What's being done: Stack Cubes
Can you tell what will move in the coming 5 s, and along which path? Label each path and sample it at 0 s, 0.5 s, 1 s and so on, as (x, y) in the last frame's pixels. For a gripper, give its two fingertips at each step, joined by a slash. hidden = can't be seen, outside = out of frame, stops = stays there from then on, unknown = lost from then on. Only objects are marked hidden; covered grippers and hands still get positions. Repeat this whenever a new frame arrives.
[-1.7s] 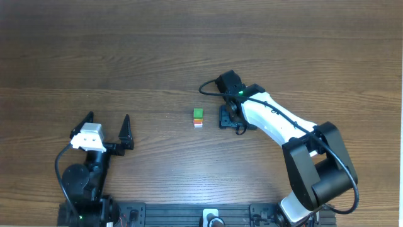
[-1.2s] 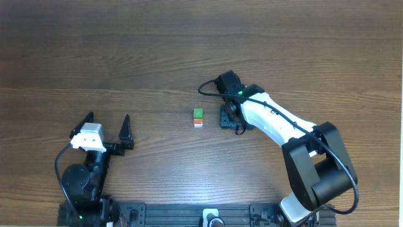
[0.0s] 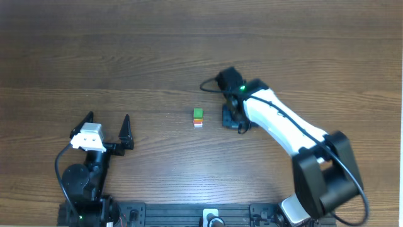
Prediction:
robot's right gripper: (236, 124)/(240, 125) (207, 101)/(212, 101) (196, 111)/(201, 111) (194, 112)/(199, 111) (194, 112)/(199, 112) (195, 112)/(199, 111) stops

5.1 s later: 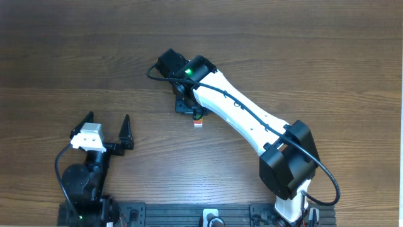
robot's right gripper: (195, 109)/(199, 109) (195, 109)/(200, 109) (195, 109)/(199, 109) (195, 108)/(199, 108) (196, 109)/(200, 109) (192, 109)/(204, 109) (179, 101)/(210, 100) (244, 52)/(277, 56) (280, 87)/(314, 93) (279, 113)/(312, 115) (273, 120)/(307, 119)

